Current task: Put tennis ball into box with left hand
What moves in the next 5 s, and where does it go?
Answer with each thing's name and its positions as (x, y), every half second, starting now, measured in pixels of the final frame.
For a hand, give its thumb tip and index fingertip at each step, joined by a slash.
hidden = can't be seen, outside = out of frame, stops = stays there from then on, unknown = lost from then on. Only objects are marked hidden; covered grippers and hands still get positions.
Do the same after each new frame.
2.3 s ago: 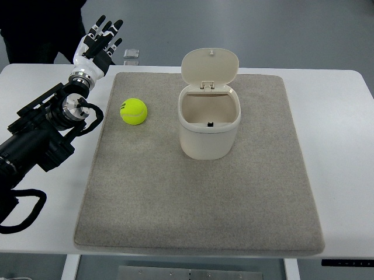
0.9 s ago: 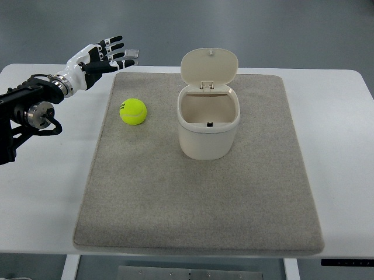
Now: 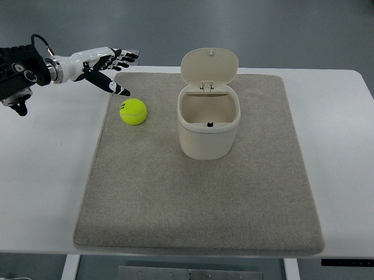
yellow tennis ball: (133, 111) (133, 111) (134, 111) (134, 110) (134, 110) (134, 110) (134, 111) (133, 112) (138, 103) (142, 94) (136, 76)
black and white robot hand: (129, 94)/(137, 57) (128, 101)/(139, 65) (128, 109)/(141, 73) (127, 116)/(143, 82) (126, 122)/(143, 91) (129, 125)/(146, 95) (132, 128)/(148, 100) (132, 129)/(147, 105) (140, 119)/(152, 96) (148, 109)/(156, 88) (142, 91)/(152, 70)

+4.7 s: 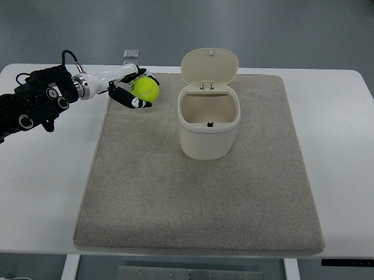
yellow tennis ball: (144, 90) (130, 67) (119, 46) (131, 52) (148, 65) (163, 77) (177, 87) (189, 93) (197, 92) (205, 91) (204, 83)
black and white robot hand: (151, 105)/(158, 84) (136, 82)/(147, 60) (123, 63)/(141, 37) (134, 70)/(154, 44) (150, 83)/(171, 58) (165, 95)/(187, 70) (180, 104)/(200, 81) (192, 109)/(211, 87) (200, 108)/(219, 85) (208, 107)/(226, 83) (208, 100)/(225, 75)

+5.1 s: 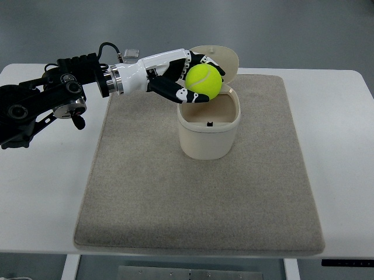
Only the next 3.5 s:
yellow tennis ball: (203, 82) (204, 82) (203, 99) (203, 116) stops
black and white robot hand: (208, 99)/(224, 73) (209, 98)/(225, 72) (216, 89)/(228, 72) (222, 80)/(230, 71) outside outside (95, 25)/(95, 1) (92, 38)/(90, 16)

